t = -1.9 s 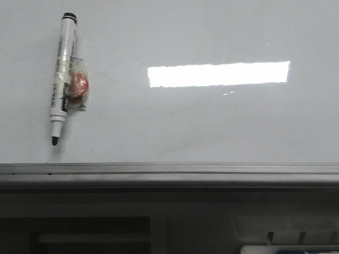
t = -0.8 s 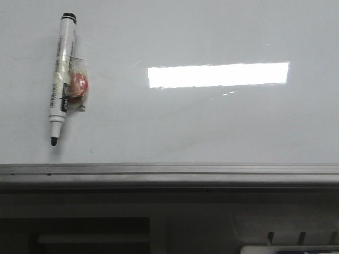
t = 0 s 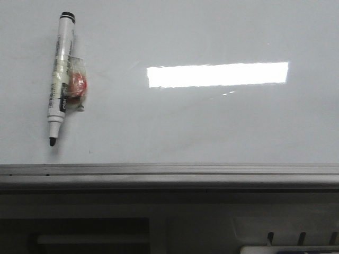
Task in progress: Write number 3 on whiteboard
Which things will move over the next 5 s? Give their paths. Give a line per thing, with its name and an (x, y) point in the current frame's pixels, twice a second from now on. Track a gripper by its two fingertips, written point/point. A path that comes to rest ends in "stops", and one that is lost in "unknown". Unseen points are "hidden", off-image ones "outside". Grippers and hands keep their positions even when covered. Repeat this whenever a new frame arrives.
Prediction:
white marker with taped red magnet: (64, 78) (64, 78) (64, 78) (65, 75) (66, 71) (65, 40) (63, 3) (63, 3) (59, 2) (79, 0) (141, 0)
black robot gripper: outside outside (50, 77)/(16, 92) (58, 87)/(29, 99) (72, 105)/(50, 110) (74, 77)/(55, 81) (74, 38)/(56, 42) (74, 39)/(56, 43) (74, 39)/(56, 43) outside outside

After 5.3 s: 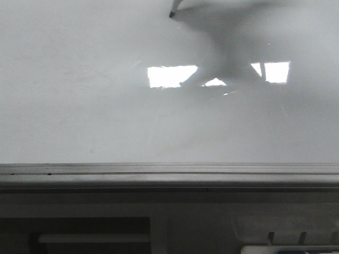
white marker with taped red magnet: (179, 0) (185, 0) (211, 4) (209, 22) hidden hidden hidden hidden hidden hidden hidden

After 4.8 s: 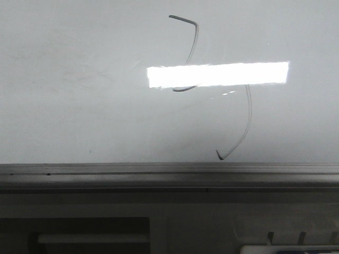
white marker with taped red magnet: hidden hidden hidden hidden (121, 19) (120, 32) (121, 33) (118, 34) stops
black robot gripper: outside outside outside outside (131, 54)/(110, 62) (133, 67)/(114, 76) (135, 69)/(117, 77) (146, 66)/(119, 79) (165, 56)/(117, 79) outside outside

